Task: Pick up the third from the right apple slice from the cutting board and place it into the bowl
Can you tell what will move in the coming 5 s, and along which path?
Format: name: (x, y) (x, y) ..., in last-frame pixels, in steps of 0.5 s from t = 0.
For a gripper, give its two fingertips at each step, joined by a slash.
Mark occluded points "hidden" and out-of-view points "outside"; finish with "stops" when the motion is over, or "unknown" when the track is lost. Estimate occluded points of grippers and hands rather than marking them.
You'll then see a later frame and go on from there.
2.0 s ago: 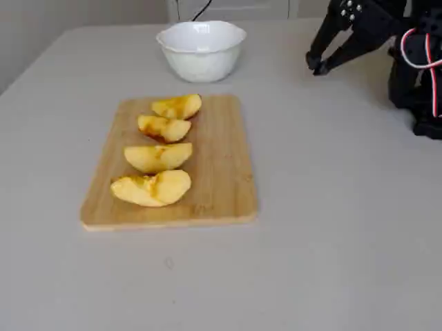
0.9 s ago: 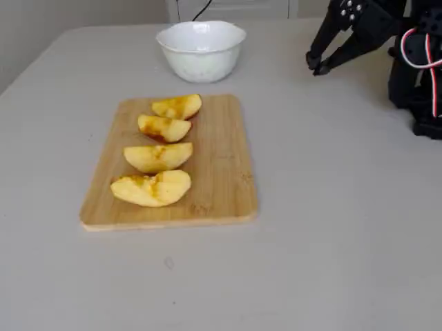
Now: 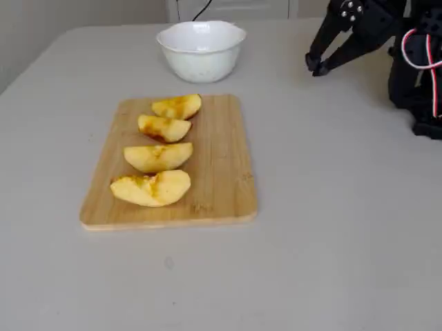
apple slice: (158, 157) (158, 157) (158, 157) (158, 157) (158, 157) (158, 157) (156, 150) (120, 38) hidden hidden (188, 28)
black robot gripper: (315, 74)/(310, 68) (302, 32)/(290, 25) (217, 62)/(224, 50) (158, 123)/(186, 104) (146, 157)/(176, 132) (145, 169)/(172, 143) (141, 162)/(162, 141) (107, 37)/(134, 43) outside outside (195, 37)/(178, 25)

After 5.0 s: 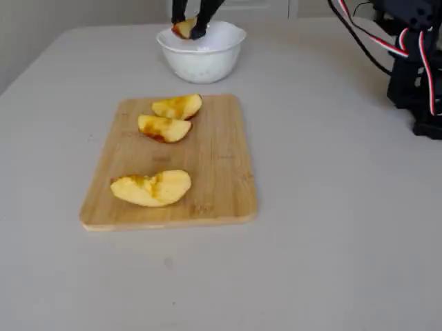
black robot gripper: (195, 37)/(178, 25) (196, 44)/(177, 35) outside outside outside (316, 63)/(312, 56) (315, 84)/(310, 78) (314, 92)/(309, 86) stops

